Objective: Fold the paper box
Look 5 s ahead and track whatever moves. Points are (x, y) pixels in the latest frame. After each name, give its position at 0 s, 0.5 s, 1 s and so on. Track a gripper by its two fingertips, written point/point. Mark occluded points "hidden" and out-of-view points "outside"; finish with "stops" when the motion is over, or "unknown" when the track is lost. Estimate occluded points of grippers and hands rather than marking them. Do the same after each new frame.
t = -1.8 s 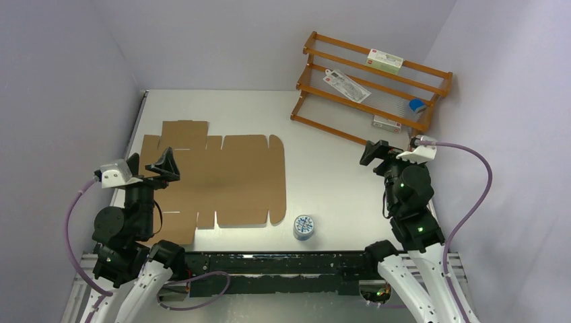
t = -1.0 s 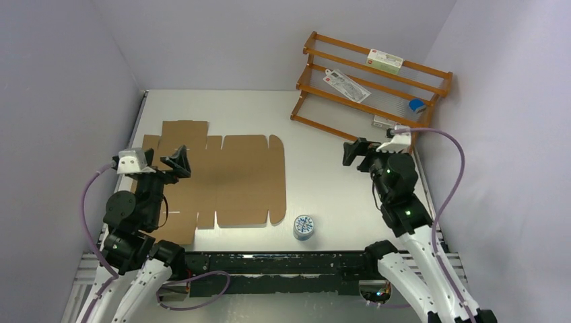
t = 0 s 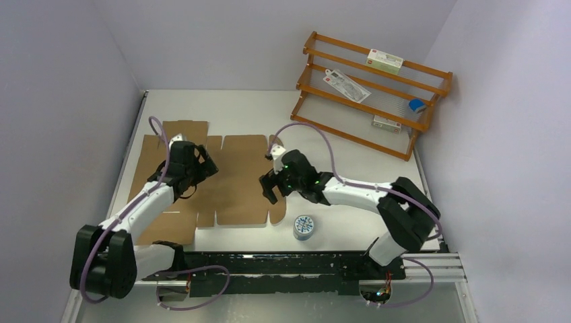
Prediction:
brown cardboard box blank: (208, 181) (209, 180) (213, 174) (226, 171) stops
small blue and white tub: (303, 227) (303, 227) (303, 227) (303, 227) (303, 227) hidden hidden (333, 219) (348, 214) (366, 211) (372, 210)
robot's left gripper: (193, 179)/(214, 167) (192, 186)/(212, 172) (203, 169)/(222, 159) (224, 157)/(244, 152) (206, 149)/(229, 145) (200, 152)/(224, 149) (197, 155)/(222, 153) (196, 154)/(221, 153) (196, 155)/(221, 154) (198, 156)/(223, 155) (200, 162)/(224, 161)
robot's right gripper: (264, 193)/(281, 178) (259, 207)/(274, 189) (250, 231)/(262, 209) (241, 246)/(250, 223) (253, 244)/(266, 221) (282, 233)/(303, 220) (275, 235)/(296, 219) (290, 255)/(312, 240) (319, 208)/(345, 207) (339, 199)/(365, 205) (289, 179)/(312, 177)

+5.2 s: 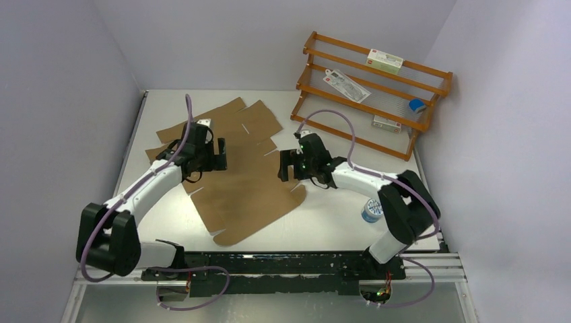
brown cardboard box blank: (228, 170) (227, 171) (237, 178) (251, 187) (252, 187) (252, 187) (252, 187) (252, 188) (255, 190) (265, 195) (265, 195)
robot's left gripper: (201, 165)/(224, 163) (193, 164)/(215, 159) (195, 167)/(216, 163) (219, 176)/(239, 175) (206, 160)/(228, 157) (209, 157)/(229, 154) (210, 162)/(230, 159) (210, 162)/(229, 159) (206, 161)/(227, 159) (206, 146)/(223, 142) (218, 130)/(229, 127)
robot's right gripper: (279, 175)/(301, 171) (278, 172)/(289, 169) (286, 190)/(287, 189) (304, 205)/(305, 205) (309, 197)/(321, 197) (304, 154)/(317, 156) (303, 155)/(317, 158) (305, 155)/(315, 158) (313, 156)/(314, 156) (327, 168)/(328, 168) (326, 167)/(328, 168)

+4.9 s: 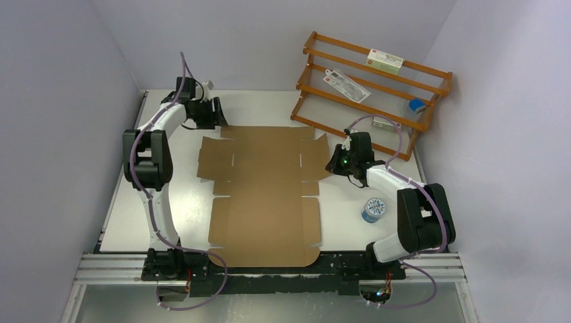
robot's left gripper: (216, 128)/(228, 126) (228, 136)/(232, 135) (242, 135)/(244, 135) (225, 140)/(239, 140) (208, 176)/(223, 174) (212, 191)/(226, 187) (226, 190)/(236, 188) (212, 190)/(226, 187) (228, 188)/(237, 187) (226, 174)/(240, 174) (199, 156)/(213, 153)

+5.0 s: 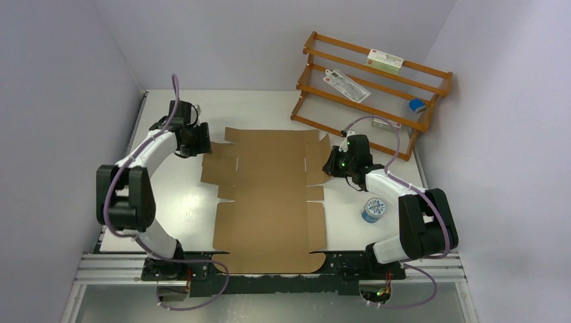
robot's left gripper: (198, 154)/(212, 152) (207, 162)/(212, 161) (204, 162)/(212, 160) (216, 158)/(216, 158) (223, 159)/(223, 159) (221, 155)/(221, 155) (222, 154)/(222, 154) (221, 152)/(222, 152) (219, 153)/(219, 153) (210, 157)/(221, 158) (215, 186)/(228, 184)
robot's right gripper: (323, 168)/(326, 169) (323, 167)/(327, 168) (322, 168)/(325, 168) (322, 168)/(324, 168) (322, 168)/(324, 168) (308, 149)/(320, 149) (281, 136)/(295, 128) (271, 130)/(283, 116) (276, 132)/(279, 128) (279, 134)/(279, 134) (278, 137)/(278, 137)

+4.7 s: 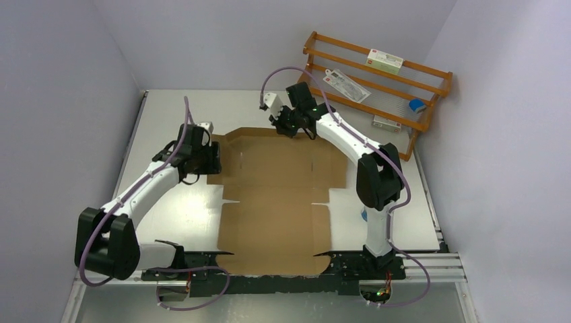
brown cardboard box blank: (276, 199) (264, 199) (257, 197) (260, 189) (263, 185) (263, 187) (263, 186) (268, 195) (272, 191) stops
robot's left gripper: (207, 169)/(221, 169) (214, 191)/(228, 189) (227, 199)/(237, 196) (218, 165)/(232, 161) (216, 162)/(229, 160) (215, 164)/(227, 163) (222, 165)/(231, 164) (226, 177)/(233, 176) (206, 142)/(220, 140) (202, 127)/(215, 129) (209, 131)/(215, 132)

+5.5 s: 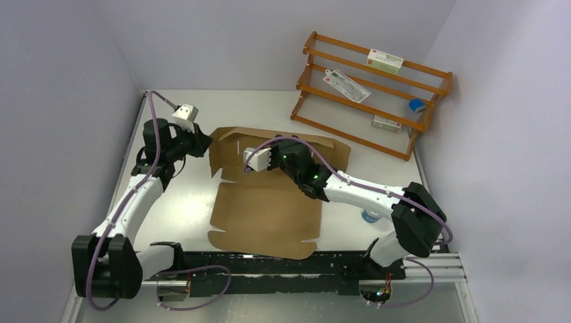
brown cardboard box blank: (272, 191) (279, 196) (285, 201) (287, 201) (288, 195) (288, 194) (288, 194) (288, 194) (286, 195) stops
robot's left gripper: (213, 139)/(213, 139) (217, 153)/(218, 153) (234, 166)/(234, 166) (244, 162)/(244, 162) (242, 174)/(242, 175) (233, 165)/(243, 169) (219, 144)/(236, 146) (213, 177)/(229, 177) (228, 174)/(242, 178) (234, 165)/(248, 172) (237, 171)/(249, 177)
robot's right gripper: (276, 136)/(276, 136) (275, 141)/(275, 141) (278, 147)/(278, 147) (284, 148)/(284, 148) (283, 151)/(283, 151) (283, 152)/(283, 152) (282, 152)/(282, 152) (282, 152)/(282, 152) (279, 152)/(279, 152) stops

